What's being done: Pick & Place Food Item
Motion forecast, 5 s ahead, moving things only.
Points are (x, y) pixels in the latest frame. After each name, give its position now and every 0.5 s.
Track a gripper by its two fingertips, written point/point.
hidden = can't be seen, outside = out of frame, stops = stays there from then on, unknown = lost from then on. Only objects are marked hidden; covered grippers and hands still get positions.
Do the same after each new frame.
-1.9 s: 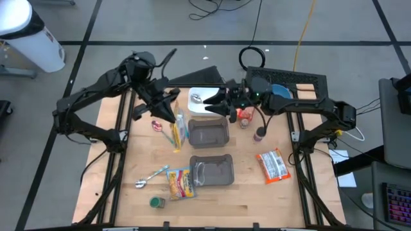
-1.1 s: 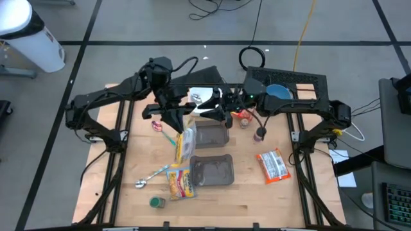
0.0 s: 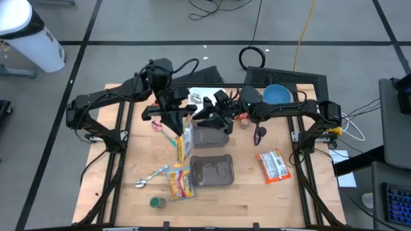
yellow snack bag: (184, 141) (184, 141) (184, 142) (185, 142) (186, 141) (184, 140) (188, 129) (192, 119) (187, 115) (187, 122) (192, 124)
robot's left gripper: (180, 136)/(179, 136) (179, 137)/(179, 137) (178, 137)/(178, 137) (181, 135)/(181, 135) (180, 134)/(180, 134) (180, 133)/(180, 133) (181, 125)/(181, 125) (187, 110)/(187, 110) (189, 108)/(189, 108) (184, 122)/(184, 123) (193, 121)/(192, 121)
robot's right gripper: (198, 123)/(194, 118) (198, 123)/(194, 118) (198, 122)/(194, 117) (197, 122)/(193, 118) (197, 122)/(193, 117) (199, 126)/(195, 122) (204, 128)/(198, 124) (206, 121)/(201, 117) (209, 112)/(209, 105) (213, 122)/(212, 114) (209, 121)/(207, 113)

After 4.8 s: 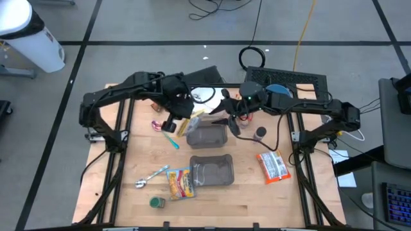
yellow snack bag: (190, 123) (196, 125) (200, 126) (199, 127) (198, 129) (197, 128) (201, 117) (208, 114) (210, 110) (212, 110) (214, 118)
robot's left gripper: (190, 119)/(190, 119) (195, 124)/(195, 124) (195, 124)/(195, 124) (194, 120)/(194, 120) (197, 124)/(197, 124) (198, 122)/(198, 123) (198, 106)/(197, 110) (192, 98)/(191, 105) (189, 106)/(190, 111) (176, 110)/(178, 113) (172, 119)/(174, 123)
robot's right gripper: (211, 123)/(209, 115) (210, 122)/(208, 114) (209, 121)/(207, 112) (210, 121)/(208, 113) (207, 125)/(204, 117) (205, 124)/(205, 123) (208, 116)/(208, 116) (212, 115)/(212, 115) (212, 110)/(212, 110) (212, 111)/(212, 111) (215, 116)/(215, 116)

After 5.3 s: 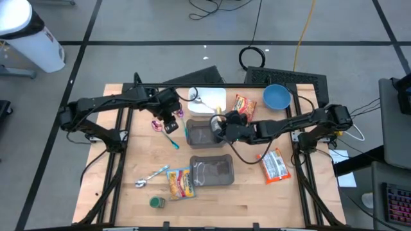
robot's right gripper: (218, 121)/(218, 121) (219, 125)/(219, 125) (221, 128)/(221, 128) (224, 128)/(224, 128) (224, 126)/(224, 126) (225, 127)/(225, 127) (225, 128)/(225, 128) (223, 128)/(226, 127) (223, 128)/(227, 126) (225, 120)/(228, 118) (230, 103)/(234, 101)

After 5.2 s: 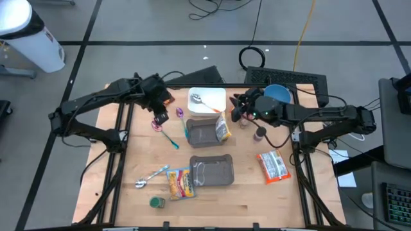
pink spoon with teal handle: (164, 133) (164, 133) (164, 133) (164, 133) (164, 133) (164, 133) (164, 133) (165, 134) (164, 137) (161, 135) (165, 118)
robot's left gripper: (165, 108)/(167, 112) (155, 111)/(158, 114) (147, 127)/(151, 129) (150, 121)/(154, 122) (145, 115)/(151, 117) (148, 117)/(155, 120) (150, 123)/(156, 126) (153, 127)/(157, 129) (155, 126)/(157, 127) (158, 123)/(158, 123) (160, 103)/(160, 103)
robot's right gripper: (230, 97)/(234, 95) (226, 96)/(229, 93) (226, 103)/(226, 100) stops

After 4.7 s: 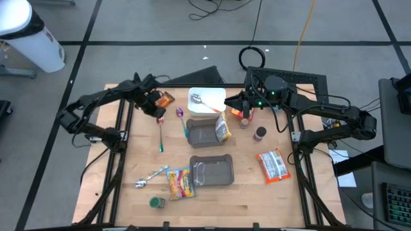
pink spoon with teal handle: (161, 132) (171, 110) (189, 96) (203, 105) (206, 107) (206, 107) (206, 105) (206, 99) (205, 90) (203, 80) (202, 85)
robot's left gripper: (158, 117)/(159, 117) (163, 90)/(163, 90) (180, 79)/(180, 79) (198, 90)/(198, 90) (198, 89)/(198, 90) (198, 89)/(198, 89) (199, 86)/(199, 87) (191, 78)/(192, 80) (169, 74)/(171, 78) (168, 76)/(170, 80) (168, 79)/(170, 83)
robot's right gripper: (224, 102)/(225, 100) (224, 97)/(225, 96) (210, 102)/(211, 101) (205, 105)/(206, 103) (206, 106)/(206, 105) (206, 107)/(206, 107) (206, 106)/(206, 106) (207, 103)/(207, 103) (212, 76)/(212, 76) (205, 75)/(205, 75) (199, 87)/(199, 87)

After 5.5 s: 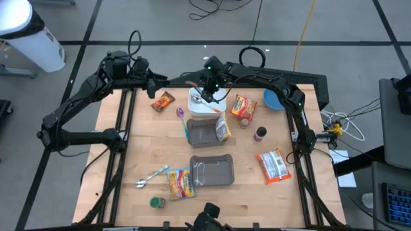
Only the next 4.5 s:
pink spoon with teal handle: (202, 94) (205, 99) (207, 102) stops
robot's left gripper: (167, 78)/(170, 82) (167, 79)/(170, 82) (175, 81)/(177, 85) (179, 82)/(181, 85) (179, 83)/(181, 87) (179, 83)/(181, 87) (179, 84)/(181, 88) (169, 87)/(172, 91) (162, 100)/(165, 103) (165, 101)/(169, 104)
robot's right gripper: (203, 93)/(203, 93) (206, 99)/(206, 99) (207, 103)/(207, 103) (207, 105)/(207, 105) (206, 106)/(206, 106) (206, 107)/(207, 105) (203, 104)/(205, 101) (199, 84)/(202, 81) (196, 90)/(199, 85) (194, 96)/(196, 90)

